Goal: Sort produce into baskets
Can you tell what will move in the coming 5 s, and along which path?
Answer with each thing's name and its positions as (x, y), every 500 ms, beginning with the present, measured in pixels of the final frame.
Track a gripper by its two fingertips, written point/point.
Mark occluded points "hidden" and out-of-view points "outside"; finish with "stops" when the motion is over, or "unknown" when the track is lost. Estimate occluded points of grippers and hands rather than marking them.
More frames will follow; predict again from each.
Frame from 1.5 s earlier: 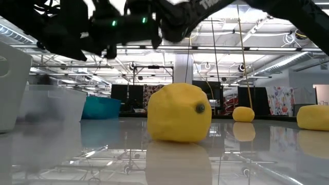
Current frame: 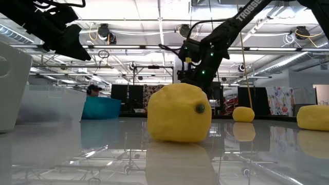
robot's left gripper: (86, 59)/(91, 59) (90, 65)/(90, 62) (92, 65)/(92, 63) (92, 65)/(92, 63) (98, 56)/(101, 53) (98, 54)/(101, 52) (98, 54)/(101, 52) (98, 54)/(101, 52) (105, 45)/(105, 39) outside outside
robot's right gripper: (184, 114)/(191, 113) (186, 123)/(191, 123) (186, 118)/(187, 118) (144, 93)/(144, 93) (62, 50)/(63, 51) (40, 60)/(43, 62) (37, 55)/(49, 62) (61, 48)/(74, 56) (118, 15)/(124, 28) (171, 6)/(169, 12) (236, 3)/(235, 12)

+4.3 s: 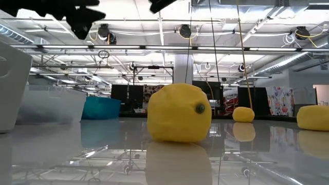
yellow bell pepper: (179, 113) (179, 113) (179, 113) (169, 113) (159, 112) (149, 111) (139, 110) (137, 108) (138, 106) (143, 55) (88, 19)
robot's left gripper: (106, 16)/(99, 3) (126, 3)/outside outside (209, 79)/(195, 64) (205, 71)/(179, 67) (191, 59)/(140, 59) (177, 90)/(113, 107) (181, 115)/(116, 135) (170, 116)/(117, 133) (176, 58)/(141, 70) (110, 30)/(87, 24)
robot's right gripper: (152, 5)/(153, 14) (213, 9)/(213, 11) outside/(256, 17) outside/(279, 15) outside/(261, 16) (256, 11)/(249, 25) (252, 13)/(247, 27) stops

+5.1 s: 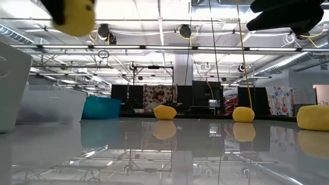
white plastic basket: (12, 86) (12, 86) (12, 86) (12, 86) (20, 86) stops
robot's left gripper: (88, 30)/(65, 24) outside outside outside (55, 56)/(39, 32) (195, 31)/(211, 12) (277, 58)/(312, 40) (275, 91)/(307, 82) (276, 103)/(308, 99) (277, 104)/(309, 100) (274, 105)/(306, 101)
robot's right gripper: (251, 11)/(248, 28) (277, 6)/(270, 36) outside/(294, 28) outside/(295, 30) outside/(326, 30) (324, 35)/(310, 50) outside outside outside outside outside

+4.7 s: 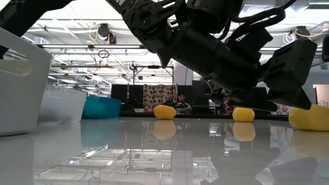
yellow bell pepper: (310, 118) (310, 118) (305, 117) (294, 117) (284, 115) (282, 110) (281, 105) (220, 81) (71, 29) hidden hidden
robot's left gripper: (276, 105)/(309, 101) (275, 105)/(306, 101) (271, 111)/(302, 110) (270, 113)/(301, 112) (270, 113)/(301, 112) (266, 119)/(295, 120) (270, 119)/(289, 119) (237, 80)/(250, 70) (55, 3)/outside outside outside
robot's right gripper: outside outside (323, 113)/(323, 113) (313, 111)/(313, 111) (296, 108)/(296, 108) (299, 106)/(299, 106) (301, 105)/(301, 105) outside outside outside outside

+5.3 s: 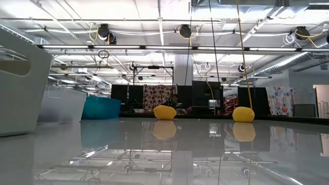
orange-yellow mango: (165, 113) (165, 113) (165, 113) (165, 113) (163, 113) (162, 113) (160, 113) (161, 113) (171, 62) hidden hidden
robot's left gripper: outside outside (47, 43)/(43, 23) (155, 70)/(164, 70) (158, 97)/(167, 97) (165, 109)/(172, 110) (157, 118)/(165, 120) (159, 118)/(165, 119) (175, 77)/(181, 72) (139, 25)/(143, 12) outside
robot's right gripper: outside outside outside (294, 48)/(294, 48) (272, 95)/(272, 95) (286, 118)/(286, 118) (285, 121)/(285, 121) (274, 120)/(274, 120) (273, 100)/(273, 100) (253, 64)/(253, 64) (224, 59)/(224, 59)

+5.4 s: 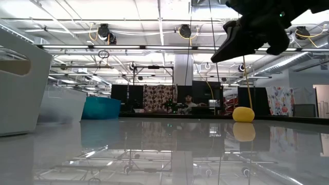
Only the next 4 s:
yellow lemon: (243, 115) (243, 115) (243, 115) (243, 115) (243, 115) (254, 115) (266, 115) stops
robot's left gripper: outside outside outside (132, 56)/(142, 60) (108, 35)/(114, 40) (102, 41)/(117, 34) (116, 46)/(132, 41) (122, 43)/(137, 39) (123, 44)/(138, 39)
robot's right gripper: (212, 62)/(212, 62) (202, 62)/(202, 62) (206, 62)/(206, 62) (229, 77)/(230, 77) (236, 105)/(242, 104) (240, 121)/(247, 120) (244, 109)/(251, 108) (260, 109)/(263, 107) (260, 109)/(265, 105)

